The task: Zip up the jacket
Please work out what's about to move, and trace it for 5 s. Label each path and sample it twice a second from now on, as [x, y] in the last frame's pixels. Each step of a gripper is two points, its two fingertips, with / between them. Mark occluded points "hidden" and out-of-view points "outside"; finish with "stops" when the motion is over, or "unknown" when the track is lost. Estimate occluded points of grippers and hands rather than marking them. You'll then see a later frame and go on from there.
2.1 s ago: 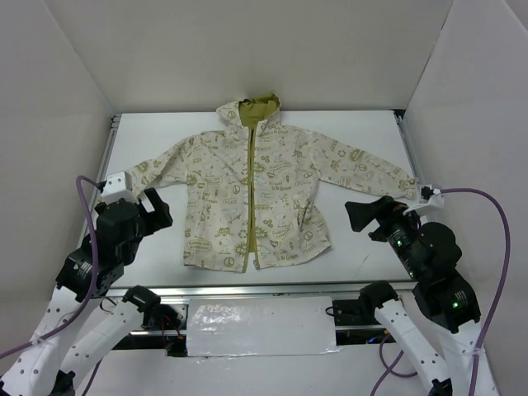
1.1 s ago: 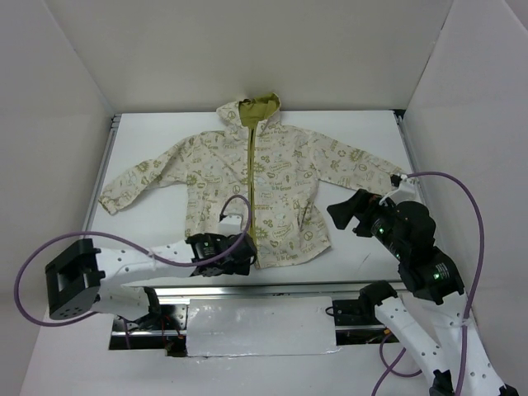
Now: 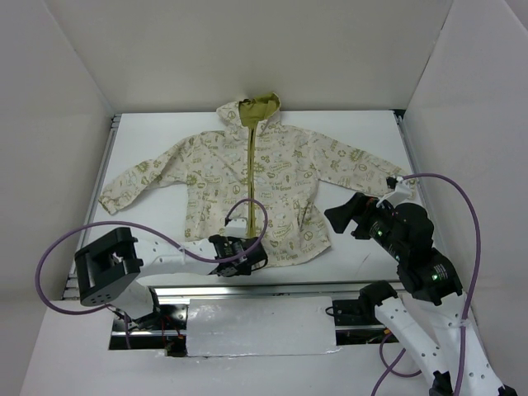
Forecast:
robot's left gripper: [222, 264]/[242, 266] [239, 263]/[239, 263] [240, 257]/[240, 257] [243, 249]/[243, 249] [245, 249]/[245, 249] [235, 255]/[250, 254] [234, 255]/[249, 255] [236, 252]/[251, 254] [242, 249]/[256, 251] [240, 250]/[253, 251] [242, 250]/[250, 251]
robot's right gripper: [326, 210]/[350, 213] [326, 210]/[350, 213] [306, 219]/[327, 220] [264, 247]/[277, 248] [247, 247]/[247, 247] [245, 247]/[245, 247] stops

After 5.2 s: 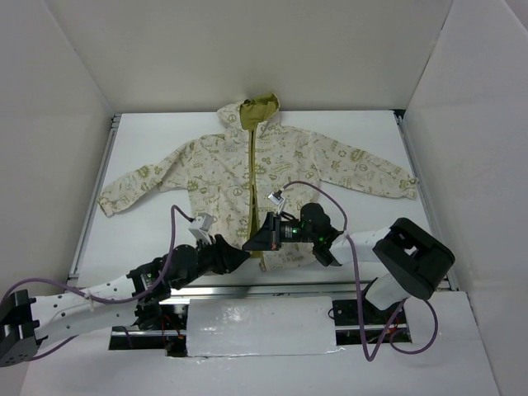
robot's left gripper: [241, 251]/[249, 252] [240, 250]/[249, 252] [246, 252]/[248, 252] [244, 253]/[244, 253] [243, 253]/[245, 253] [244, 254]/[244, 254] [240, 254]/[240, 254] stops
robot's right gripper: [242, 247]/[242, 247] [242, 248]/[242, 248] [242, 247]/[242, 247] [241, 249]/[242, 249] [243, 250]/[243, 250] [244, 252]/[245, 251] [262, 245]/[273, 244] [274, 265]/[288, 260] [273, 266]/[286, 262] [270, 268]/[283, 263] [270, 267]/[276, 265]

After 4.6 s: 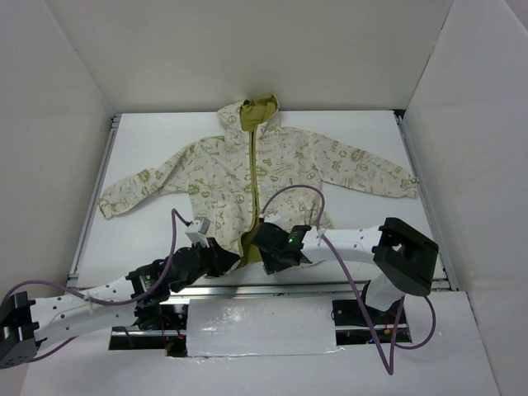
robot's left gripper: [237, 255]/[238, 255] [237, 255]/[238, 255] [237, 256]/[238, 256] [243, 248]/[243, 248] [238, 242]/[238, 242] [229, 245]/[229, 245] [228, 246]/[229, 246] [230, 248]/[230, 248] [230, 249]/[231, 249] [231, 249]/[231, 249] [236, 247]/[237, 247]
robot's right gripper: [270, 268]/[283, 264] [270, 266]/[273, 265] [271, 266]/[271, 266] [269, 251]/[269, 251] [262, 270]/[263, 270] [254, 271]/[265, 266] [260, 276]/[271, 271] [259, 274]/[267, 270] [260, 272]/[261, 271] [258, 270]/[258, 270] [259, 261]/[259, 261]

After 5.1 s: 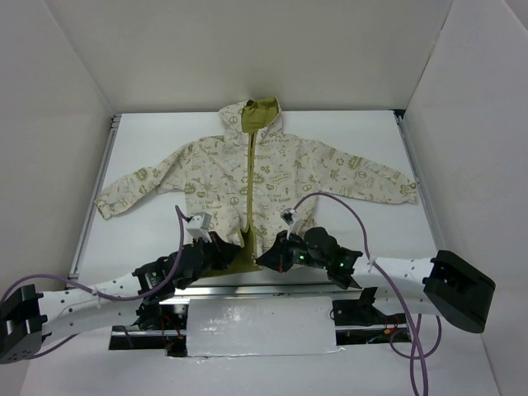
robot's right gripper: [257, 260]/[257, 260] [254, 254]/[254, 254] [253, 253]/[253, 253] [252, 252]/[252, 252] [253, 250]/[253, 250] [252, 251]/[252, 251] [252, 249]/[252, 249] [252, 249]/[252, 249] [251, 250]/[251, 250] [251, 248]/[251, 248] [251, 246]/[251, 246]

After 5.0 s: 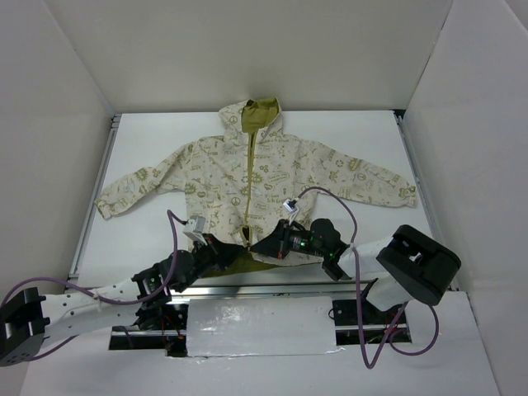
robot's left gripper: [242, 246]/[242, 246] [243, 247]/[243, 247] [244, 249]/[245, 249] [245, 256]/[245, 256] [245, 261]/[245, 262] [247, 264]/[247, 264] [248, 266]/[249, 266] stops
robot's right gripper: [251, 246]/[251, 246] [250, 244]/[250, 244] [250, 240]/[250, 240] [251, 248]/[251, 248] [251, 247]/[256, 245] [249, 255]/[260, 251] [253, 272]/[264, 273] [246, 275]/[256, 277] [245, 271]/[254, 274] [246, 268]/[254, 270] [248, 266]/[255, 268]

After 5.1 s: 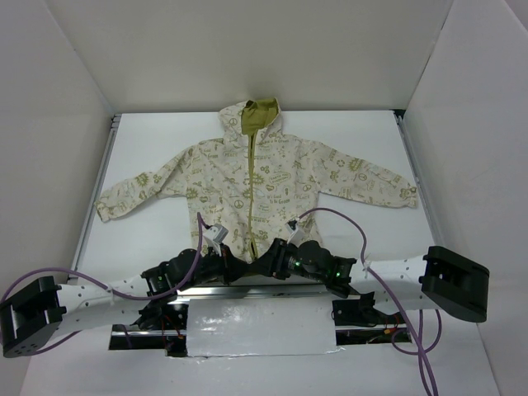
robot's left gripper: [251, 266]/[251, 266] [251, 266]/[251, 266] [251, 266]/[251, 266] [252, 265]/[253, 265] [254, 265]/[254, 265] [259, 266]/[259, 266] [258, 272]/[258, 272] [259, 281]/[259, 281] [259, 287]/[259, 287] [260, 288]/[260, 289] [258, 277]/[259, 278]
robot's right gripper: [248, 266]/[255, 268] [252, 267]/[254, 267] [253, 267]/[253, 267] [256, 266]/[256, 266] [256, 263]/[256, 263] [259, 252]/[259, 252] [259, 244]/[259, 244] [258, 207]/[258, 207] [256, 177]/[256, 177] [255, 132]/[255, 132] [256, 118]/[257, 119]

